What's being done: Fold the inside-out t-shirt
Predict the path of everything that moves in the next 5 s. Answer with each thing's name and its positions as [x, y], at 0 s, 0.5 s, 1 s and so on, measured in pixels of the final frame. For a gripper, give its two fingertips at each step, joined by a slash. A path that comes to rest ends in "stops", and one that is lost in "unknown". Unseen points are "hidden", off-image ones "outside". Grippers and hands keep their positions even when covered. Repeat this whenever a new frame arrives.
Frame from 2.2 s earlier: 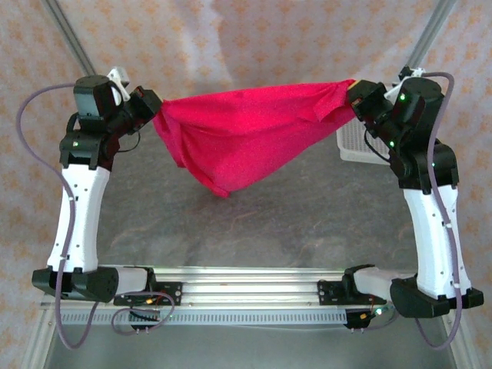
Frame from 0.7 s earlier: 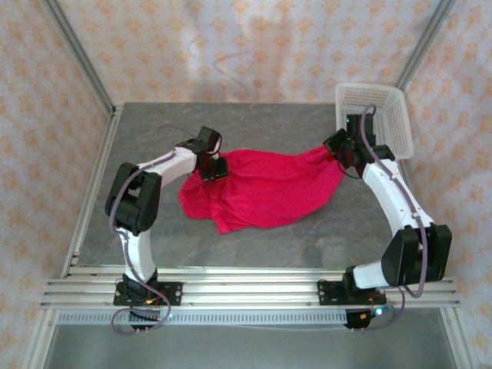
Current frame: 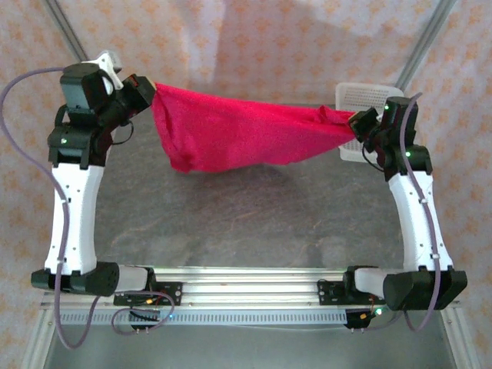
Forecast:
red t-shirt: [238, 130] [248, 140] [248, 160] [246, 179] [248, 179] [248, 179] [248, 179] [255, 187] [259, 191] stops
robot's left gripper: [149, 84]/[149, 83] [134, 60]/[134, 60] [188, 99]/[199, 91] [176, 167]/[189, 163] [172, 220]/[183, 215] [176, 217]/[183, 214] [174, 207]/[175, 207] [149, 158]/[151, 156] [200, 215]/[215, 211] [211, 222]/[222, 218] [215, 223]/[219, 222]
robot's right gripper: [354, 119]/[355, 120] [380, 95]/[380, 95] [331, 120]/[334, 126] [307, 167]/[319, 176] [299, 218]/[313, 226] [291, 209]/[304, 218] [300, 214]/[300, 214] [323, 184]/[323, 184] [319, 195]/[320, 195] [316, 197]/[317, 197] [316, 197]/[316, 197]

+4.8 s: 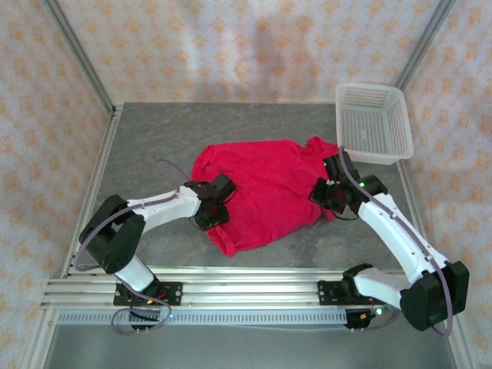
red t-shirt: [259, 191] [259, 191] [254, 178] [255, 185] [255, 191] [255, 198] [255, 198] [255, 198] [254, 197] [251, 196] [248, 195]
robot's left gripper: [212, 224]/[222, 221] [212, 221]/[213, 221] [178, 163]/[178, 162] [137, 112]/[138, 112] [183, 132]/[193, 129] [242, 157]/[258, 157] [282, 177]/[297, 178] [288, 186]/[292, 186] [280, 168]/[281, 168] [256, 174]/[256, 174] [251, 183]/[261, 182]
robot's right gripper: [316, 198]/[317, 198] [318, 196]/[318, 196] [326, 171]/[327, 171] [343, 143]/[343, 143] [304, 142]/[314, 147] [313, 177]/[323, 183] [320, 189]/[328, 197] [316, 185]/[325, 194] [313, 189]/[314, 189] [329, 183]/[329, 183] [302, 183]/[310, 189]

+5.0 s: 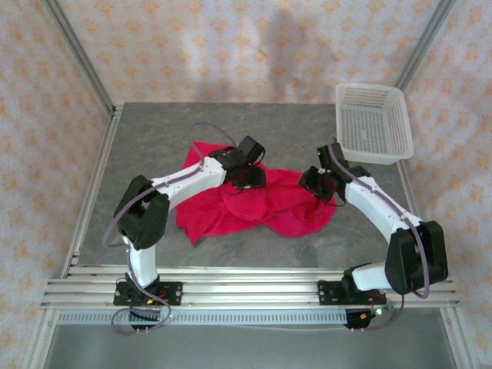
robot's left gripper: [251, 183]/[262, 182] [260, 178]/[270, 178] [260, 171]/[261, 171] [255, 149]/[255, 149] [254, 160]/[255, 160] [252, 157]/[253, 157] [238, 148]/[239, 148] [244, 156]/[245, 156] [245, 157]/[246, 156] [244, 155]/[244, 155] [243, 158]/[256, 155]
robot's right gripper: [303, 183]/[310, 189] [284, 189]/[294, 197] [286, 195]/[297, 204] [292, 198]/[298, 202] [270, 180]/[272, 181] [251, 170]/[259, 180] [272, 154]/[273, 155] [287, 147]/[288, 148] [265, 176]/[275, 181] [288, 154]/[289, 154] [294, 160]/[295, 161]

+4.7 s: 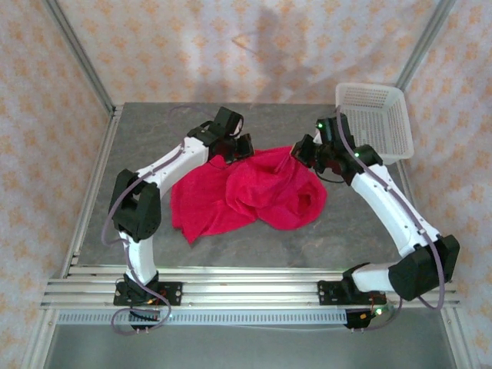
robot's left gripper: [250, 153]/[250, 153] [247, 167]/[261, 165] [242, 175]/[255, 173] [235, 182]/[249, 180] [231, 186]/[243, 184] [245, 173]/[259, 172] [267, 171]/[277, 180] [276, 173]/[285, 183] [282, 166]/[289, 174] [280, 177]/[280, 177] [290, 161]/[290, 161]
robot's right gripper: [294, 152]/[295, 152] [291, 166]/[297, 171] [277, 168]/[288, 173] [282, 162]/[283, 162] [293, 139]/[294, 139] [307, 195]/[308, 195] [310, 179]/[311, 180] [310, 175]/[311, 175] [312, 176]/[312, 176] [315, 177]/[315, 177] [316, 171]/[317, 171]

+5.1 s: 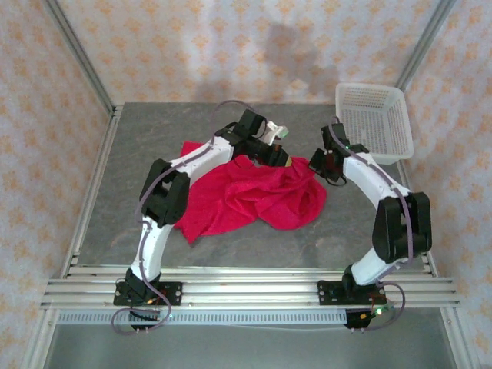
robot's left gripper: [289, 163]/[290, 163] [287, 149]/[287, 149] [286, 149]/[286, 148] [284, 147]/[284, 146] [285, 144]/[285, 143] [285, 144]/[285, 144] [284, 145]/[284, 145] [281, 141]/[281, 141] [273, 149]/[278, 147] [274, 180]/[280, 184] [271, 184]/[282, 191]
robot's right gripper: [317, 169]/[318, 169] [298, 167]/[301, 172] [284, 162]/[284, 164] [312, 168]/[314, 172] [287, 161]/[291, 172] [285, 156]/[287, 164] [287, 151]/[287, 153] [293, 147]/[293, 147] [296, 150]/[296, 151] [291, 169]/[291, 169] [292, 166]/[292, 167]

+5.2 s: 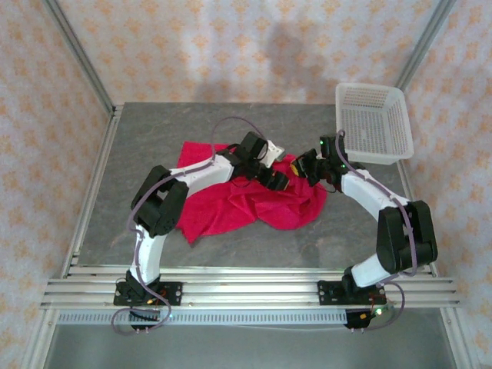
robot's left gripper: [275, 177]/[287, 184] [285, 181]/[285, 181] [290, 163]/[290, 163] [287, 169]/[288, 169] [286, 169]/[286, 169] [280, 157]/[280, 157] [257, 148]/[273, 149] [186, 187]/[202, 184] [180, 195]/[190, 192] [180, 190]/[189, 188] [183, 186]/[186, 186]
robot's right gripper: [292, 166]/[292, 166] [295, 163]/[295, 164] [317, 165]/[321, 172] [304, 164]/[313, 173] [310, 163]/[310, 163] [335, 144]/[335, 144] [328, 159]/[328, 159] [348, 149]/[348, 149] [345, 148]/[345, 148] stops

